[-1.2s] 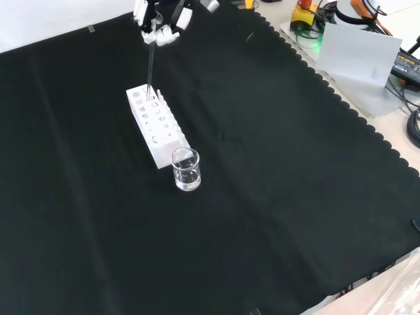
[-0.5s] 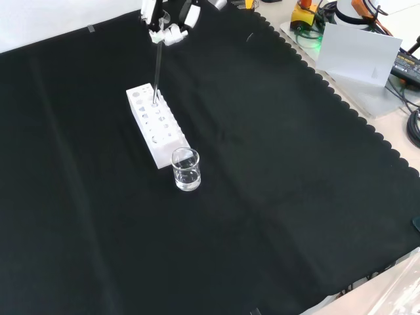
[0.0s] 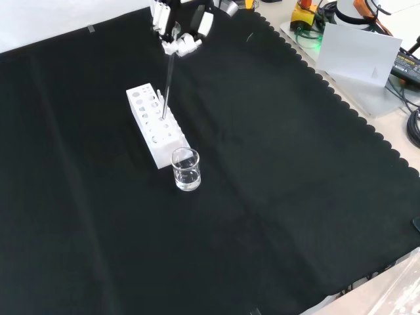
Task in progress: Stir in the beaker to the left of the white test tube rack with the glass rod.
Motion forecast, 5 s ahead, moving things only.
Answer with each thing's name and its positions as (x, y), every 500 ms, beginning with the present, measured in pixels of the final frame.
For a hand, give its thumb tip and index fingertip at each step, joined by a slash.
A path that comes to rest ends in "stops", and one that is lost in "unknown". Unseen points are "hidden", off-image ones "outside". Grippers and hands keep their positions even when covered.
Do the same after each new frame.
glass rod: (169, 74) (184, 88) (190, 100) (193, 109) (192, 119) (187, 136) (182, 145) (184, 142) (188, 145) (192, 148) (181, 147)
five-fingered robot hand: (177, 49)/(169, 48) (191, 64)/(184, 64) (198, 76)/(190, 77) (200, 87)/(193, 87) (199, 98)/(192, 99) (192, 116)/(185, 118) (186, 127)/(180, 128) (189, 123)/(182, 124) (193, 126)/(187, 128) (197, 130)/(191, 131) (185, 130)/(178, 131)

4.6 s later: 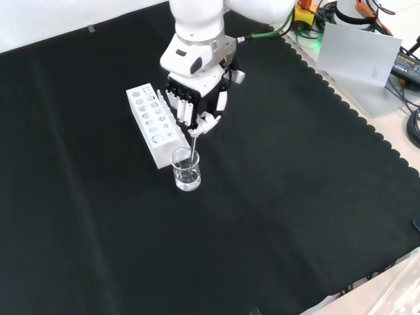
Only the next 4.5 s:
glass rod: (193, 148) (178, 147) (181, 139) (192, 142) (186, 142) (180, 142) (187, 139) (189, 142) (183, 141) (177, 137)
five-fingered robot hand: (198, 131)/(192, 132) (181, 129)/(175, 131) (186, 119)/(179, 121) (197, 122)/(190, 124) (190, 123)/(184, 124) (184, 123)/(177, 125) (192, 118)/(185, 120) (194, 122)/(187, 124) (187, 122)/(180, 124) (180, 117)/(174, 119)

